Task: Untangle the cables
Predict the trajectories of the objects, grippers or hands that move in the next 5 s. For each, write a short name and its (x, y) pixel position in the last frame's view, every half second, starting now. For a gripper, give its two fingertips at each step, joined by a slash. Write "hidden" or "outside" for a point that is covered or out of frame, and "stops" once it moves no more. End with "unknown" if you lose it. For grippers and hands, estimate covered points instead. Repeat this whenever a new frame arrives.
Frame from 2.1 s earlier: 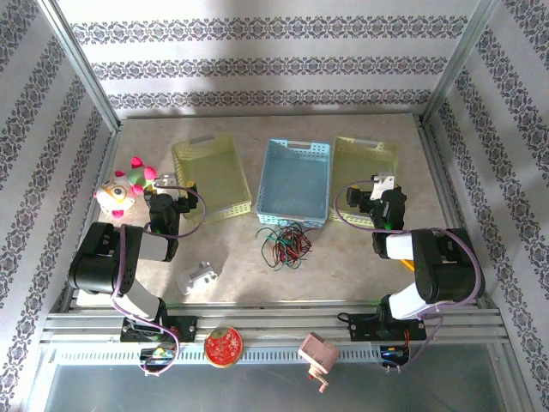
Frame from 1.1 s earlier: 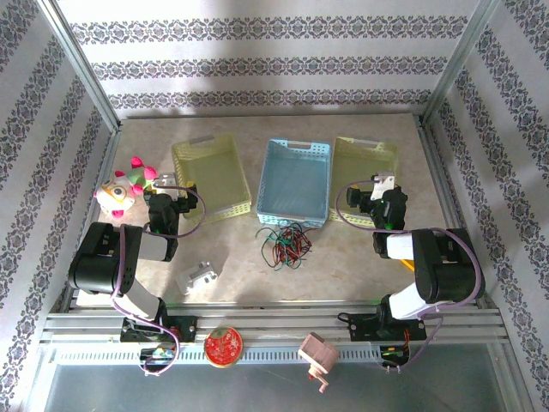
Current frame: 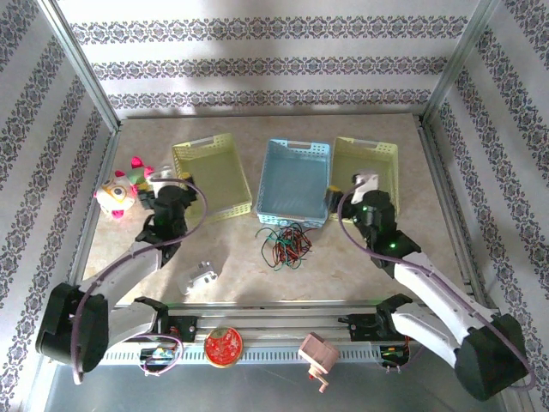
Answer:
red cable: (293, 245) (293, 245) (293, 245) (293, 245) (293, 245) (294, 245) (298, 245) (298, 245) (299, 245) (310, 243) (348, 221)
black cable: (291, 243) (291, 243) (291, 243) (291, 243) (291, 243) (293, 243) (297, 241) (297, 241) (297, 241) (305, 238) (307, 238)
black cable: (289, 249) (289, 249) (289, 249) (289, 249) (290, 249) (291, 248) (294, 245) (294, 245) (294, 245) (300, 242) (303, 242)
green cable: (280, 247) (280, 247) (280, 247) (280, 247) (281, 246) (282, 245) (285, 243) (285, 243) (285, 243) (290, 240) (292, 239)
robot's left gripper: (148, 184)/(181, 176) (251, 222)/(274, 240) (266, 230)/(286, 250) (276, 231)/(293, 248) (284, 237)/(290, 243) (289, 238)/(289, 239) stops
robot's right gripper: (332, 187)/(356, 186) (295, 236)/(315, 232) (301, 246)/(315, 244) (304, 245)/(316, 245) (307, 247)/(311, 247) (305, 248)/(314, 248) (319, 244)/(320, 244) (311, 245)/(320, 246) (308, 244)/(309, 244) (336, 229)/(337, 229) (373, 217)/(373, 218)

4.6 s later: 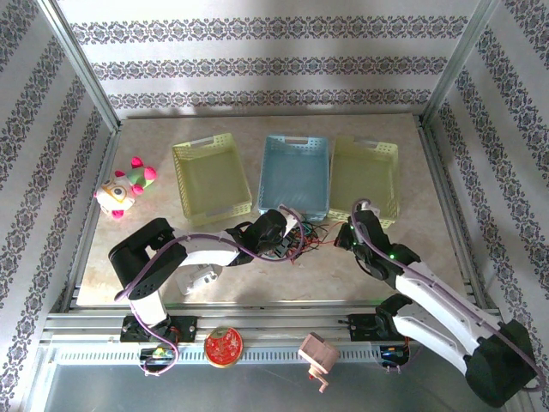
red cable: (313, 242) (356, 216) (402, 185) (371, 174) (351, 193) (349, 198) stops
red cable: (299, 245) (299, 245) (299, 245) (299, 245) (297, 248) (294, 250) (293, 252) (293, 252) (292, 252) (300, 243) (314, 230)
black cable: (307, 237) (307, 238) (307, 239) (307, 239) (304, 242) (301, 244) (298, 245) (298, 245) (298, 245) (305, 244) (309, 243)
robot's left gripper: (290, 233)/(290, 233) (288, 235)/(288, 236) (288, 235)/(288, 236) (287, 236)/(287, 236) (285, 238)/(285, 239) (285, 237)/(286, 238) (276, 227)/(284, 233) (283, 234)/(290, 240) (285, 232)/(292, 239) (290, 238)/(296, 246) (295, 242)/(298, 245)
robot's right gripper: (344, 229)/(345, 229) (383, 210)/(383, 210) (424, 182)/(425, 182) (391, 163)/(392, 163) (377, 176)/(389, 186) (298, 213)/(310, 212) (301, 232)/(311, 230) (294, 246)/(301, 244) (294, 250)/(295, 250) (306, 231)/(306, 231) (314, 216)/(314, 216)

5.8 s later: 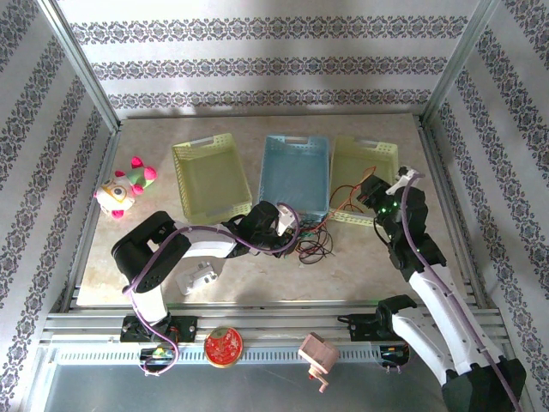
red cable: (337, 209) (364, 192) (391, 169) (387, 167) (374, 181) (361, 195) (356, 198) (354, 198) (354, 199) (354, 208) (354, 208)
green cable: (303, 233) (309, 233) (314, 232) stops
robot's right gripper: (367, 176)/(368, 176) (421, 151)/(421, 151) (450, 123)/(450, 123) (475, 54)/(475, 55) (445, 60)/(445, 61) (376, 178)/(377, 178) (370, 201)/(370, 201) (367, 186)/(376, 194) (358, 196)/(371, 205) (351, 183)/(367, 189) (344, 195)/(362, 202)

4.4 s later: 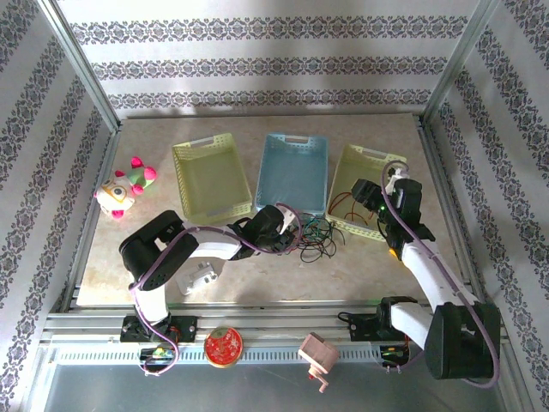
robot's left gripper: (286, 232)/(291, 236) (286, 231)/(290, 235) (285, 230)/(291, 235) (285, 230)/(292, 235) (281, 226)/(287, 231) (282, 222)/(288, 227) (284, 228)/(294, 236) (288, 227)/(299, 236) (288, 225)/(298, 233) (286, 226)/(297, 234) (291, 223)/(302, 230)
robot's right gripper: (357, 183)/(372, 190) (339, 197)/(357, 202) (353, 184)/(373, 196) (328, 202)/(349, 206) (304, 233)/(315, 232) (299, 239)/(305, 239) (301, 242)/(307, 242) (304, 241)/(311, 241) (303, 238)/(309, 239) (302, 240)/(307, 240) (305, 244)/(305, 244)

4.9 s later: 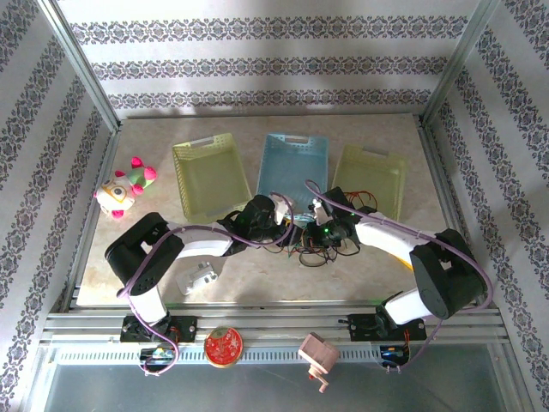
red cable: (300, 239) (304, 235) (313, 226) (324, 210) (338, 190) (353, 168) (358, 162) (360, 191) (362, 197) (362, 197) (362, 192)
black cable: (281, 239) (280, 239) (280, 239) (280, 239) (280, 244) (280, 250) stops
robot's right gripper: (304, 243)/(305, 243) (306, 232)/(307, 232) (316, 208)/(316, 208) (338, 180)/(339, 180) (352, 158)/(352, 158) (387, 138)/(388, 138) (377, 136)/(378, 136) (382, 177)/(382, 177) (382, 192)/(391, 207) (386, 196)/(398, 214) (365, 221)/(374, 240)

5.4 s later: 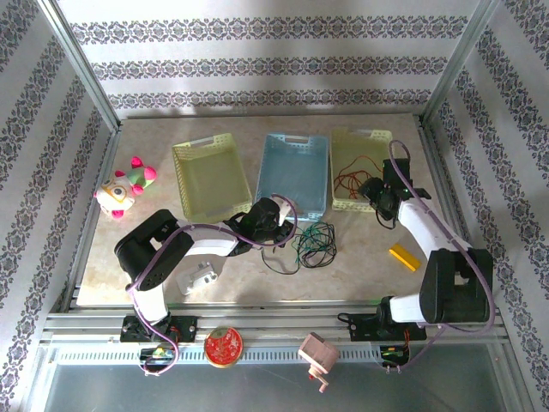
blue plastic basket: (293, 177) (294, 170) (295, 164) stops
black cable: (318, 245) (318, 245) (318, 245) (318, 245) (320, 240) (324, 228) (338, 191) (343, 158) (326, 157) (311, 173) (301, 183)
black cable: (317, 248) (317, 248) (317, 248) (317, 248) (320, 248) (325, 247) (329, 247) stops
robot's left gripper: (292, 226)/(294, 227) (301, 212)/(303, 214) (297, 201)/(302, 204) (301, 228)/(306, 233) (303, 227)/(308, 232) (308, 231)/(311, 234) (308, 233)/(310, 235) (308, 233)/(310, 234) (298, 229)/(299, 230) (294, 221)/(298, 223) (294, 225)/(300, 229)
robot's right gripper: (365, 192)/(380, 206) (341, 193)/(357, 203) (329, 221)/(337, 226) (328, 230)/(335, 234) (332, 230)/(332, 230) (336, 211)/(336, 212) (351, 177)/(352, 177) (373, 138)/(373, 138) (335, 139)/(335, 140) (316, 160)/(327, 167) (326, 202)/(339, 208)

